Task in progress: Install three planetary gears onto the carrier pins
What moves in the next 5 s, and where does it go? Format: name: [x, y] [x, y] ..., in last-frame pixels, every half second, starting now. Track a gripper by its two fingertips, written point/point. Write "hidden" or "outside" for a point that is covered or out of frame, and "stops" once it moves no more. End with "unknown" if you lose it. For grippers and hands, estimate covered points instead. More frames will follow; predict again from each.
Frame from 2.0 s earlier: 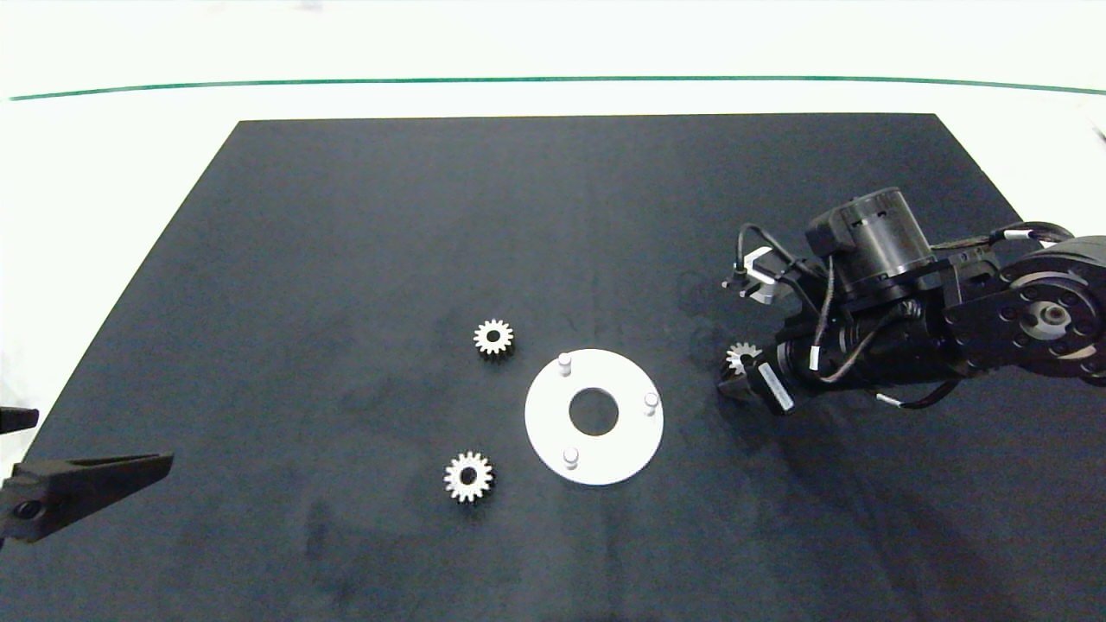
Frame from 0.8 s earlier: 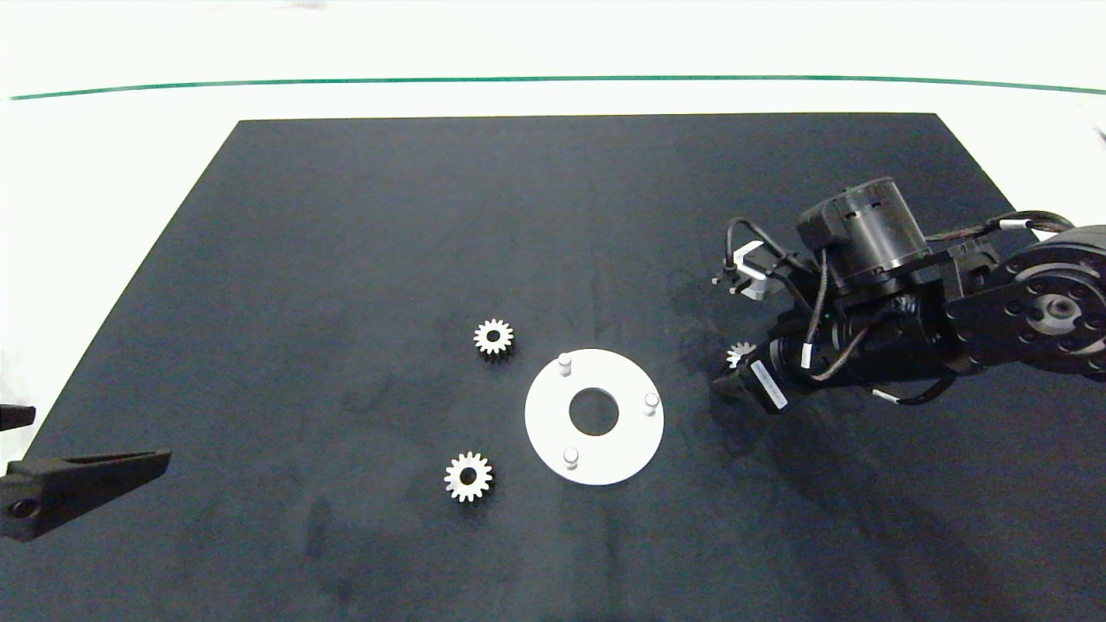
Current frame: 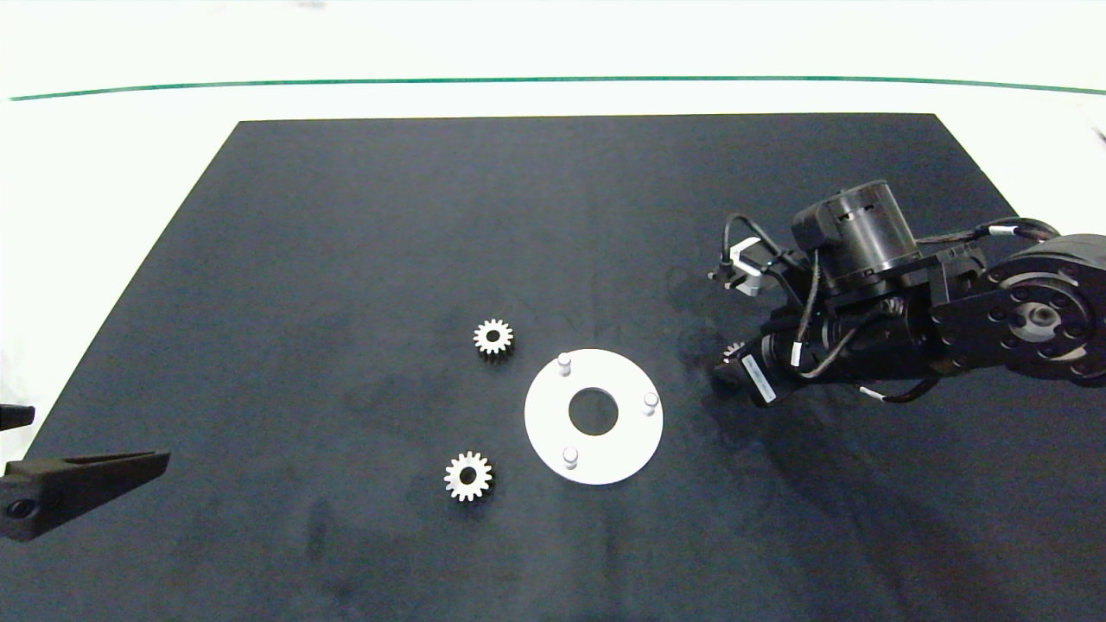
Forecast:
small silver gear: [740, 359] [733, 360] [714, 361] [671, 373] [645, 383] [650, 387] [650, 388] [651, 390] stops
robot's right gripper: [736, 359]/[739, 356] [738, 364]/[738, 364] [712, 354]/[712, 354] [659, 367]/[659, 367] [642, 381]/[642, 381] [646, 383]/[646, 383] [645, 387]/[645, 387] [648, 387]/[648, 387] [648, 389]/[648, 389] stops

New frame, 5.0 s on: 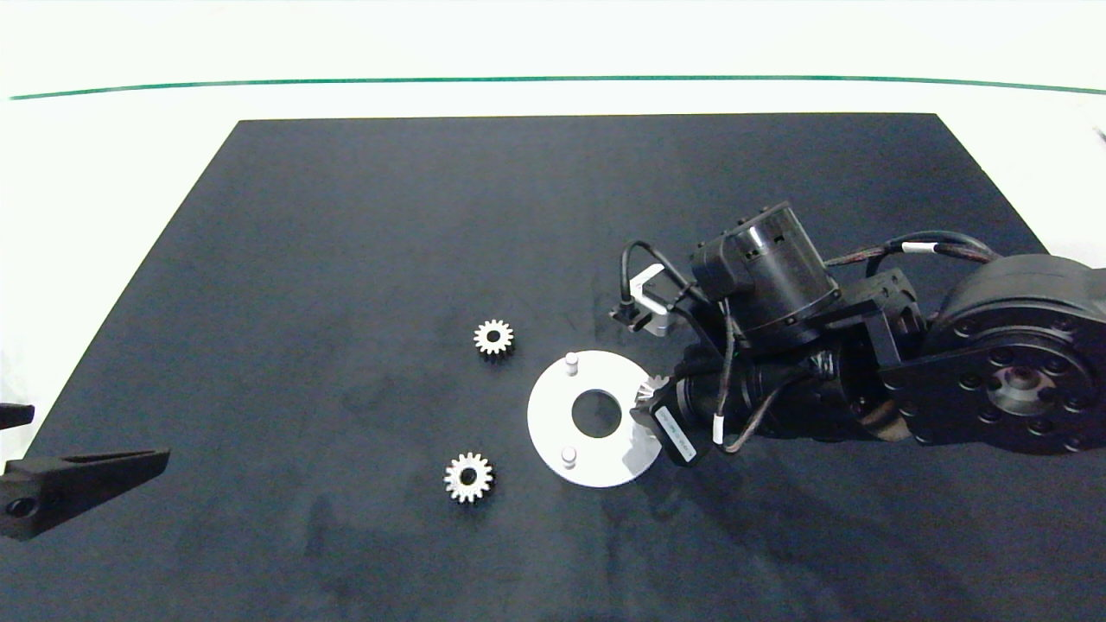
robot's left gripper: [20, 418]/[158, 460] [20, 418]/[158, 460] [20, 418]/[158, 460] [20, 418]/[158, 460] [20, 418]/[158, 460] [20, 418]/[158, 460] [21, 419]/[159, 461] [32, 424]/[168, 467] [105, 443]/[228, 487] [243, 457]/[350, 501] [289, 481]/[390, 539]
robot's right gripper: [655, 393]/[655, 393] [655, 390]/[655, 390] [654, 391]/[654, 391] [655, 393]/[655, 393] [615, 422]/[686, 361] [614, 422]/[685, 361] [639, 420]/[713, 356] [670, 408]/[755, 349] [730, 422]/[817, 349] [749, 418]/[838, 343] [748, 424]/[836, 345]

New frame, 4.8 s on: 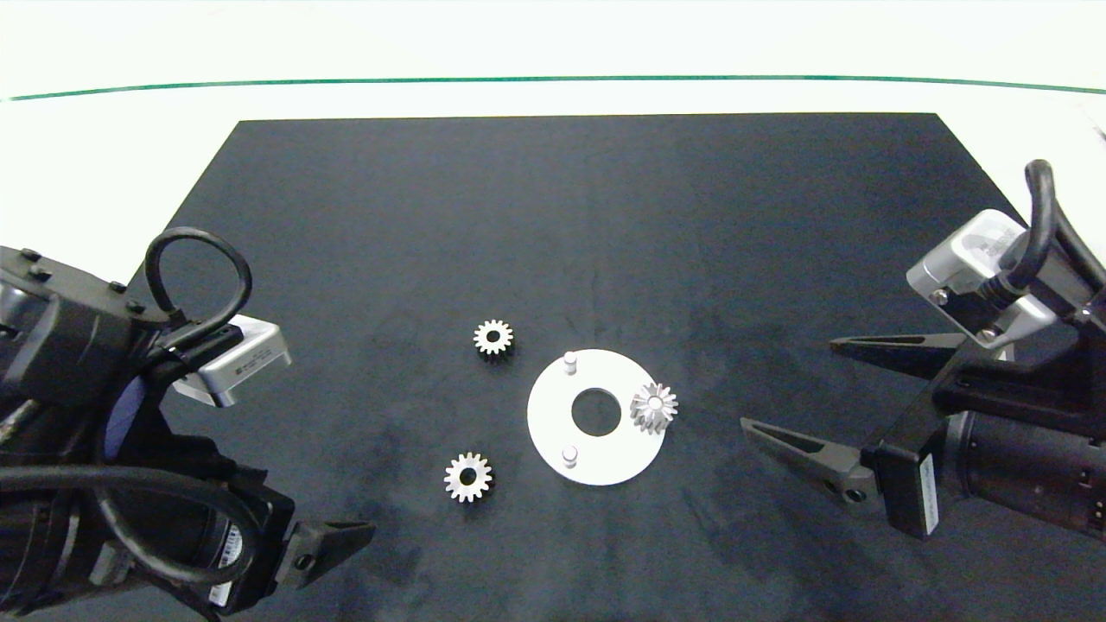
robot's left gripper: [261, 480]/[365, 531] [329, 491]/[427, 561] [365, 484]/[446, 582] [396, 458]/[473, 553] [432, 434]/[505, 523] [449, 439]/[518, 523] [444, 441]/[510, 521] [452, 446]/[508, 512] [452, 455]/[497, 510] [458, 461]/[492, 503] [464, 469]/[489, 499]
robot's right gripper: [750, 418]/[839, 342] [754, 422]/[844, 343] [756, 437]/[845, 348] [800, 424]/[892, 330] [826, 411]/[920, 315] [843, 405]/[937, 307] [847, 405]/[941, 306] [856, 402]/[950, 302] [859, 401]/[953, 301] [870, 398]/[964, 296] [875, 395]/[969, 293]

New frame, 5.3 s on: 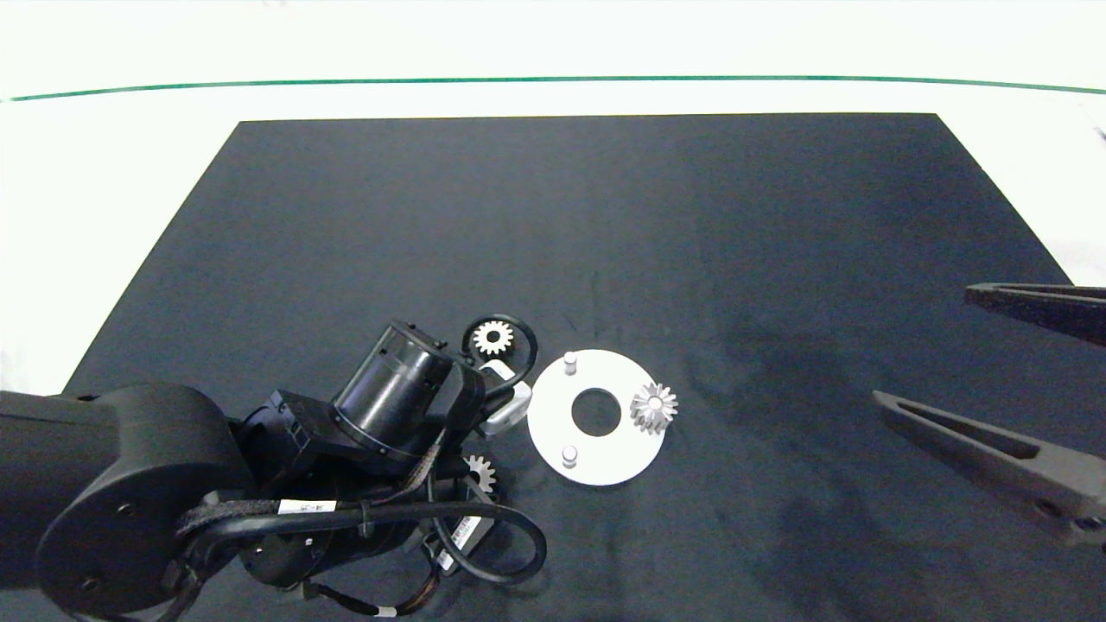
small silver gear: [472, 479] [481, 471] [520, 462] [558, 454] [564, 454] [569, 454] [572, 454] hidden [572, 461] stops
robot's left gripper: [468, 476]/[486, 497] [470, 481]/[479, 493] [521, 457]/[531, 471] [565, 448]/[575, 461] [571, 446]/[581, 459] [570, 451]/[580, 464] [541, 413]/[611, 502] [516, 379]/[595, 458] [426, 326]/[515, 378] [340, 302]/[439, 338] [363, 289]/[460, 323]
robot's right gripper: [879, 392]/[973, 291] [889, 389]/[983, 287] [906, 381]/[999, 279] [915, 380]/[1007, 275] [915, 381]/[1006, 275] [922, 382]/[1010, 274] [936, 377]/[1024, 269] [942, 376]/[1028, 267] [972, 369]/[1058, 256] [1023, 344]/outside [1050, 333]/outside

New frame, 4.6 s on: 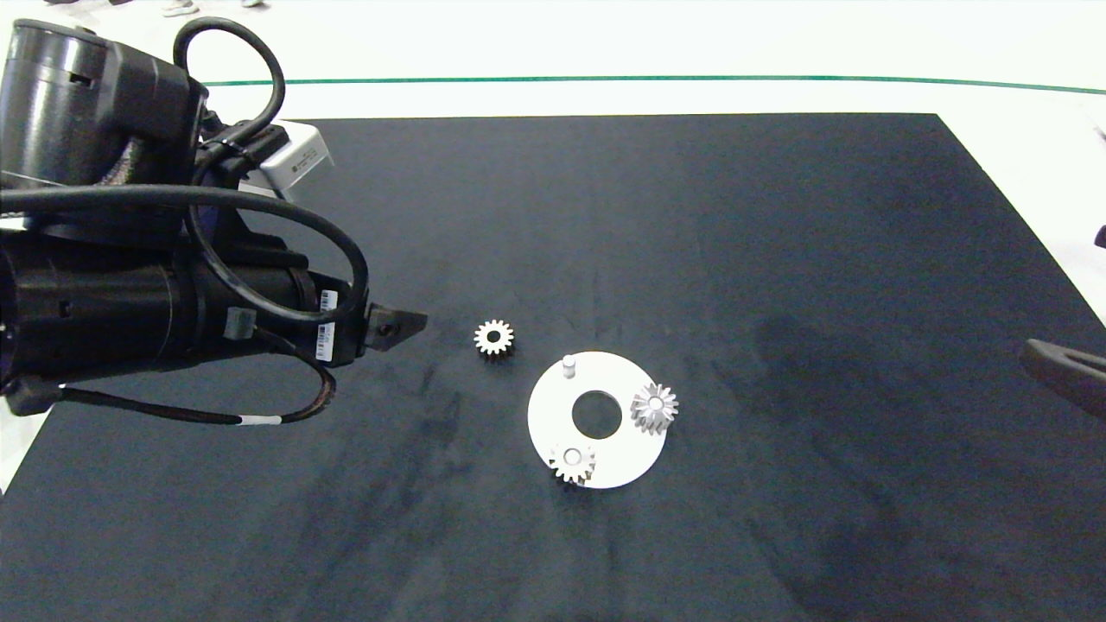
robot's left gripper: [322, 290]/[424, 323] [379, 287]/[474, 322] [416, 309]/[499, 348] [443, 311]/[524, 353] [467, 305]/[547, 345] [473, 310]/[553, 350] [471, 312]/[550, 351] [449, 310]/[527, 346] [452, 314]/[525, 347] [466, 325]/[526, 353] [482, 328]/[530, 351]
robot's right gripper: [1032, 341]/outside [1050, 331]/outside [1040, 330]/outside [1053, 334]/outside [1091, 323]/outside [1104, 320]/outside stops

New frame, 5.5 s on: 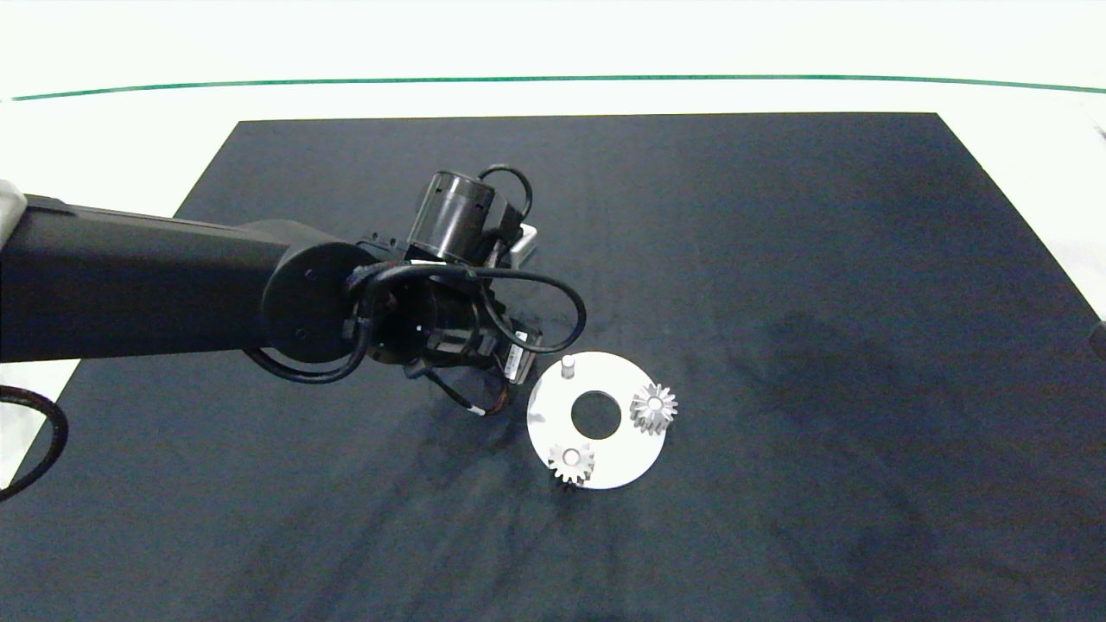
robot's left gripper: [493, 332]/[530, 349] [494, 341]/[519, 353] [493, 335]/[508, 343] [518, 331]/[533, 341] [560, 332]/[575, 343] [567, 342]/[582, 353] [566, 349]/[581, 361] [572, 350]/[587, 362] [558, 342]/[603, 376] [538, 323]/[617, 378] [434, 257]/[526, 303]
robot's right gripper: [1104, 323]/outside [1103, 323]/outside outside outside outside outside outside outside outside outside outside

